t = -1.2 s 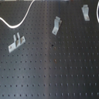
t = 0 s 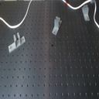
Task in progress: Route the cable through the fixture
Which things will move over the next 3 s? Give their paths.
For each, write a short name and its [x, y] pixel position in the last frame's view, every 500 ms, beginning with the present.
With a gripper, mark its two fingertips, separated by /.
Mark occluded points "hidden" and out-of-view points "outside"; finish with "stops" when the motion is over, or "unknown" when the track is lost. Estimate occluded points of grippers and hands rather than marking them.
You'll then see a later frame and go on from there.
white cable: [51, 11] [50, 11] [49, 11] [49, 11] [49, 11] [49, 11] [48, 11]
robot gripper: [92, 3]/[92, 1] [87, 7]/[87, 4] [84, 9]/[84, 6] [83, 8]/[84, 6] [83, 9]/[83, 6] [82, 9]/[82, 6] [77, 12]/[78, 9]

